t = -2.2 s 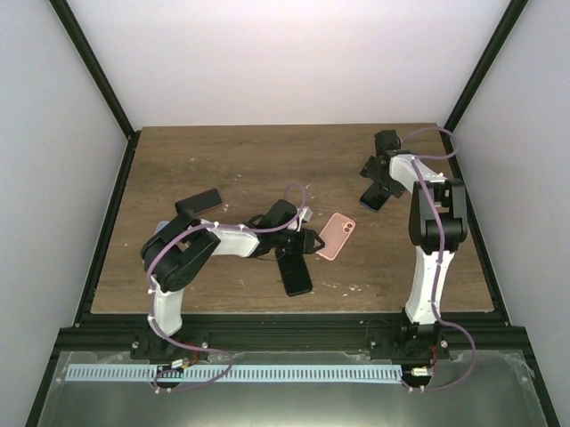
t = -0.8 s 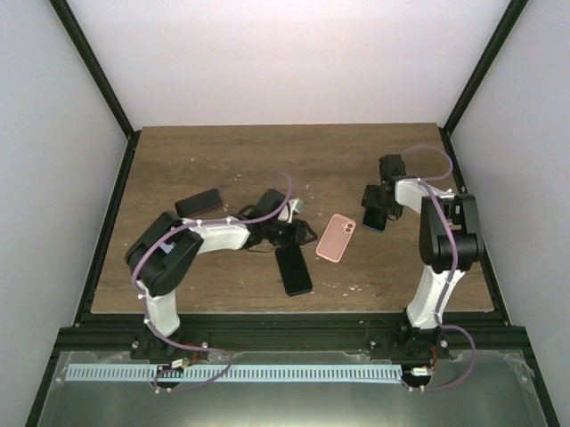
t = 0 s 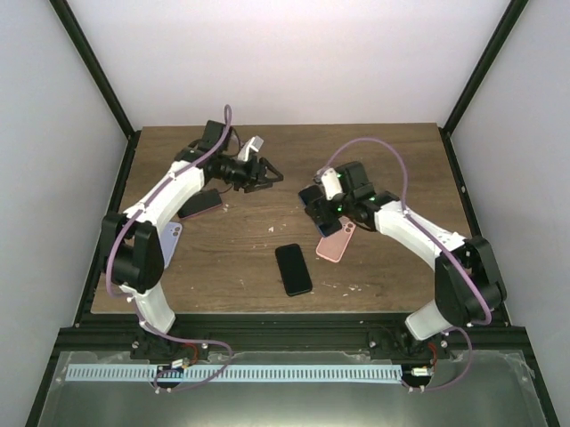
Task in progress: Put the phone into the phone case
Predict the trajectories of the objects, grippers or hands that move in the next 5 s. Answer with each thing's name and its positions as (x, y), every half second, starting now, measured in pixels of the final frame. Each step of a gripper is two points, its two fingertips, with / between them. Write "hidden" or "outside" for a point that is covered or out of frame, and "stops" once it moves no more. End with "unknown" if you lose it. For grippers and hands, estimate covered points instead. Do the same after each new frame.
black phone with blue edge: (320, 211) (298, 216) (299, 220) (282, 215) (262, 208) (252, 208) (253, 213) (253, 210) (258, 198) (266, 208) (275, 215)
pink phone case: (336, 238) (336, 238) (336, 238) (336, 238) (336, 238) (336, 238) (333, 235) (320, 224) (301, 214) (295, 220) (290, 224)
robot's left gripper: (272, 184)/(281, 178) (271, 201)/(281, 195) (279, 203)/(280, 202) (268, 203)/(269, 202) (241, 197)/(242, 196) (233, 201)/(234, 200) (234, 206)/(235, 206) (234, 203)/(235, 202) (238, 193)/(239, 192) (249, 202)/(249, 201) (257, 210)/(258, 209)
robot's right gripper: (307, 210)/(327, 199) (285, 218)/(301, 200) (286, 223)/(302, 204) (289, 213)/(314, 190) (332, 209)/(341, 206) (343, 219)/(352, 216) (342, 220)/(350, 217) (344, 218)/(345, 218) (324, 215)/(324, 215) (310, 221)/(316, 222) (309, 219)/(323, 223)

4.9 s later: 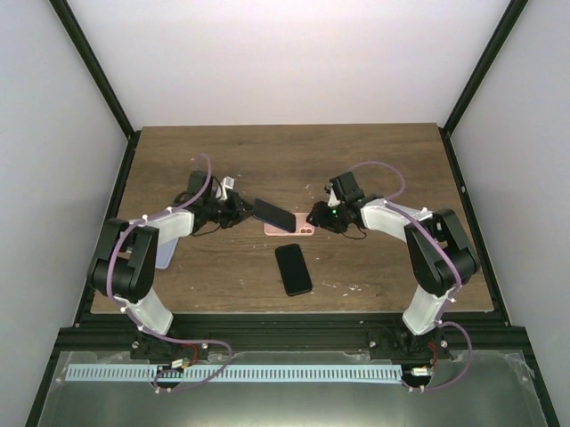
black phone with blue edge: (273, 215) (281, 214) (285, 213) (284, 212) (289, 214) (288, 218) (284, 220) (278, 222) stops
pink phone case: (289, 224) (290, 222) (292, 221) (289, 221) (289, 221) (288, 221) (285, 223) (279, 225) (275, 226) (277, 226) (280, 226)
robot's left gripper: (256, 209)/(257, 208) (262, 209)/(263, 208) (265, 209)/(266, 208) (265, 207)/(266, 206) (270, 211)/(271, 210) (268, 221)/(272, 217) (259, 220)/(269, 215) (251, 224)/(261, 219) (250, 227)/(259, 222) (256, 222)/(260, 219) (263, 219)/(267, 217)
robot's right gripper: (308, 220)/(320, 224) (306, 216)/(318, 220) (309, 219)/(323, 223) (304, 216)/(315, 218) (304, 215)/(315, 218) (303, 215)/(313, 218) (303, 225)/(313, 228) (288, 238)/(296, 240) (286, 231)/(298, 232) (288, 215)/(300, 216) (284, 219)/(295, 221)

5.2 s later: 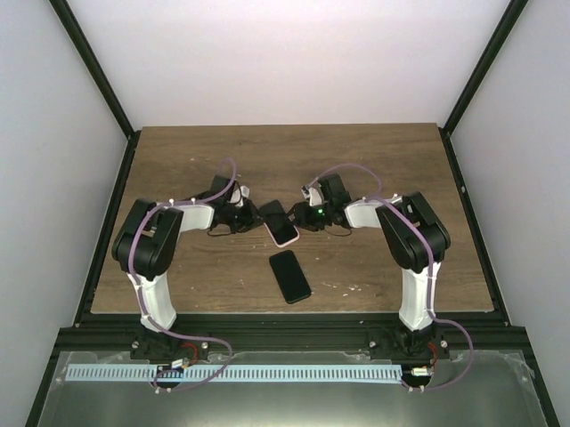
black phone with blue edge: (279, 222) (276, 225) (275, 228) (275, 216) (277, 215) (277, 213) (278, 219) (279, 229) (279, 235) (278, 236) (276, 224)
pink phone case: (281, 226) (278, 228) (276, 229) (275, 216) (277, 216) (278, 214) (278, 220) (279, 229) (279, 235) (278, 236) (276, 225)
robot's left gripper: (263, 222)/(266, 219) (263, 225)/(265, 222) (252, 213)/(257, 207) (245, 198)/(251, 191) (250, 198)/(251, 191) (251, 202)/(251, 195) (256, 201)/(256, 200) (259, 210)/(258, 209) (263, 214)/(263, 214) (262, 215)/(263, 214) (264, 229)/(266, 221)
robot's right gripper: (282, 220)/(292, 223) (280, 222)/(285, 225) (282, 226)/(284, 227) (284, 214)/(285, 215) (286, 210)/(286, 210) (287, 207)/(287, 208) (287, 212)/(287, 213) (285, 211)/(287, 213) (279, 211)/(280, 212) (279, 212)/(280, 212) (281, 199)/(282, 200)

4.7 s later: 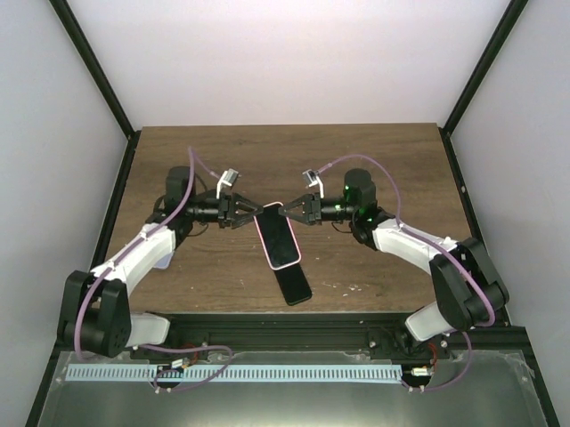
black phone with blue edge: (277, 236) (275, 216) (279, 212) (280, 211) (291, 220) (308, 235) (325, 246) (329, 252) stops
pink phone case: (277, 236) (275, 217) (279, 212) (280, 211) (291, 220) (309, 235) (325, 246) (329, 252) stops
lavender phone case: (163, 245) hidden hidden hidden hidden (163, 245) (163, 245) (163, 245) (169, 246) (186, 247) (215, 248)
robot's left gripper: (261, 215)/(263, 210) (266, 229)/(267, 221) (265, 230)/(266, 225) (266, 229)/(266, 229) (263, 233)/(266, 227) (240, 227)/(257, 216) (182, 225)/(208, 210) (167, 240)/(188, 223) (180, 236)/(190, 228) (190, 235)/(191, 234) (225, 233)/(225, 233)
robot's right gripper: (279, 211)/(280, 212) (285, 195)/(286, 196) (291, 192)/(292, 193) (293, 191)/(293, 193) (294, 197)/(295, 198) (315, 212)/(316, 213) (331, 224)/(333, 225) (333, 228)/(342, 232) (329, 217)/(351, 225) (332, 209)/(352, 215) (332, 215)/(350, 222)

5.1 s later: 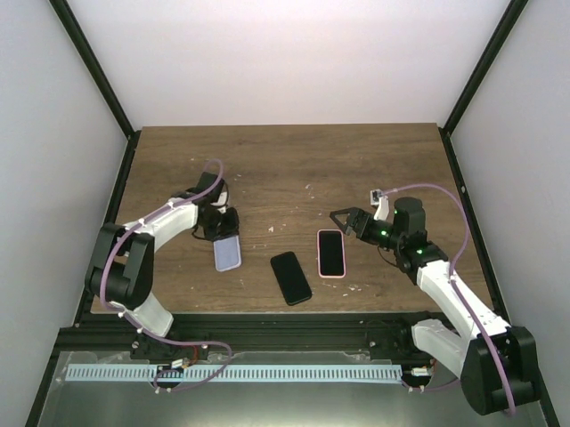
black phone with magenta edge: (199, 204) (199, 204) (199, 204) (199, 204) (200, 205) (204, 209) (209, 213) stops
robot's left gripper: (237, 232)/(237, 232) (226, 223)/(243, 216) (186, 199)/(210, 185) (174, 187)/(198, 174) (175, 193)/(198, 179) (179, 202)/(201, 189) (196, 218)/(219, 209) (197, 218)/(226, 215) (198, 212)/(224, 211) stops
robot's right gripper: (332, 214)/(349, 222) (331, 219)/(349, 228) (334, 216)/(351, 223) (335, 214)/(353, 219) (335, 205)/(354, 209) stops

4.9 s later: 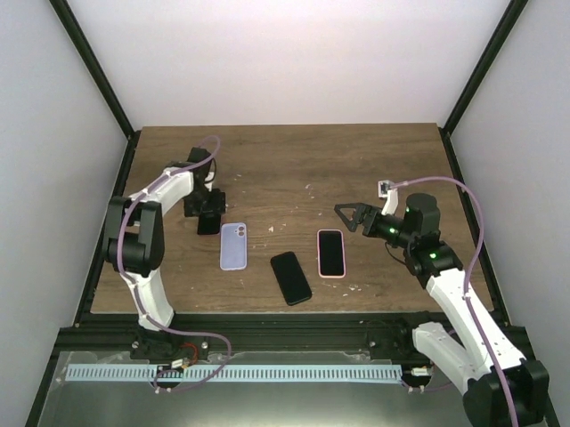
lavender phone case: (233, 246) (233, 246) (233, 246) (233, 246) (233, 247) (231, 248) (227, 249) (227, 249) (235, 248) (243, 247) (247, 245)
black phone with magenta edge: (209, 213) (221, 228) (226, 233) (231, 238) (235, 242) (232, 245) (228, 247) (230, 247) (237, 245) (245, 243) (249, 242)
robot's left gripper: (200, 214)/(222, 212) (212, 227)/(233, 222) (226, 240)/(246, 233) (227, 242)/(247, 235) (226, 243)/(246, 237) (224, 246)/(244, 239) (218, 247)/(241, 241) (215, 240)/(238, 233) (206, 243)/(225, 234) (224, 248)/(239, 239) (233, 247)/(247, 240)
robot's right gripper: (336, 207)/(355, 211) (336, 208)/(354, 212) (336, 206)/(354, 211) (336, 208)/(353, 213) (336, 208)/(353, 213) (336, 209)/(353, 214) (336, 211)/(353, 216) (336, 211)/(353, 216) (329, 218)/(341, 223) (312, 232)/(321, 235) (288, 227)/(297, 228)

